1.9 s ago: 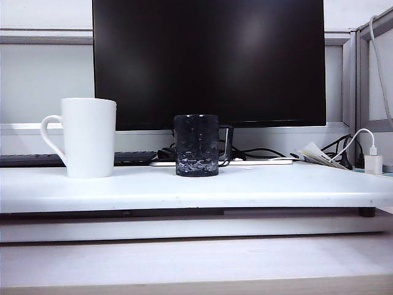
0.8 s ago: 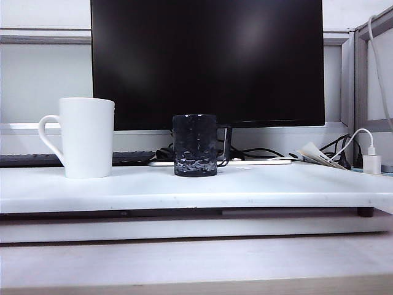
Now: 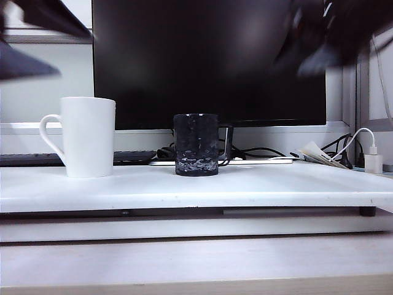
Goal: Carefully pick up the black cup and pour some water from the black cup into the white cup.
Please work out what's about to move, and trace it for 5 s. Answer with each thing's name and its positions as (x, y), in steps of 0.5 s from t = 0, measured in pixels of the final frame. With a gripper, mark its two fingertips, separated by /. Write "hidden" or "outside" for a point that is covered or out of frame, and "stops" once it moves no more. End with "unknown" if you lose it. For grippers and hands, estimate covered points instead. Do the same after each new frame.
black cup: (200, 145) (197, 145) (193, 144) (193, 144) (201, 144) (207, 141) (215, 49) (176, 2) (142, 60) (144, 59) (143, 65)
robot's left gripper: (55, 71)/(88, 37) (77, 95)/(120, 84) (78, 93)/(122, 82) (77, 100)/(121, 90) (75, 108)/(119, 98) (74, 106)/(118, 97) (35, 55)/(85, 46) outside (29, 95)/(77, 88) (40, 96)/(86, 87) (39, 96)/(86, 87)
robot's right gripper: (273, 67)/(300, 73) (238, 130)/(263, 136) (213, 138)/(238, 143) (217, 147)/(241, 150) (226, 142)/(231, 143) (228, 141)/(229, 141) (235, 58)/(237, 59) outside (160, 57)/(162, 57) (160, 41)/(162, 41) (154, 52)/(155, 51)

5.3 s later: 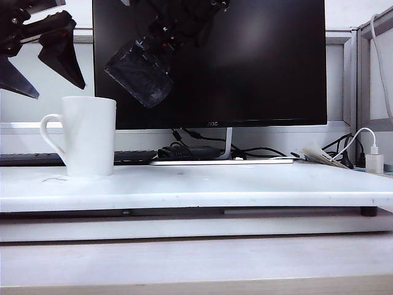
black cup: (141, 71) (142, 71) (137, 67) (134, 63) (134, 60) (133, 54) hidden hidden hidden (232, 119) (224, 136)
robot's left gripper: (39, 96)/(86, 87) (34, 96)/(82, 88) (32, 101)/(80, 92) (29, 105)/(78, 97) (28, 107)/(77, 99) (28, 107)/(77, 99) (34, 50)/(80, 38) outside outside outside outside
robot's right gripper: (152, 51)/(153, 50) (148, 47)/(149, 46) (143, 42)/(144, 40) (136, 36)/(137, 34) (135, 30)/(135, 28) (135, 28)/(135, 26) outside outside (301, 45)/(304, 45) (257, 117)/(259, 117) (249, 141)/(251, 141)

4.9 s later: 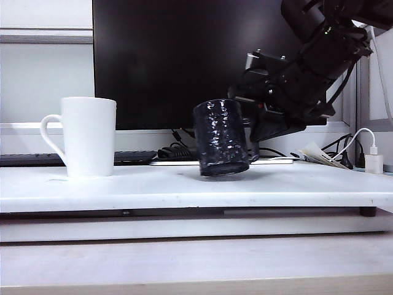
black cup: (224, 136) (224, 137) (222, 138) (214, 140) (214, 141) (213, 143) (212, 144) (213, 145) (214, 145) (217, 145) (217, 145)
robot's left gripper: outside outside outside outside outside outside (47, 57)/(84, 25) (94, 70)/(130, 39) (95, 68)/(131, 37) (94, 66)/(131, 36) outside
robot's right gripper: (250, 141)/(252, 141) (243, 114)/(245, 114) (247, 138)/(249, 139) (240, 147)/(242, 147) (241, 149)/(243, 149) (241, 148)/(243, 148) (241, 148)/(243, 148) (241, 148)/(243, 148) (244, 170)/(256, 171) (241, 162)/(262, 163) (263, 54)/(286, 58)

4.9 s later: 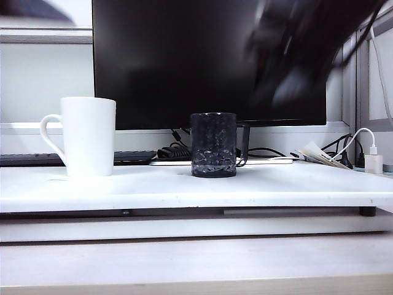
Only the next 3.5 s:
robot's left gripper: (74, 23)/outside outside outside outside/(10, 125) outside outside outside outside
robot's right gripper: (250, 100)/(272, 103) outside outside (377, 122)/(392, 125) (390, 142)/(392, 142) (390, 142)/(392, 142) outside outside

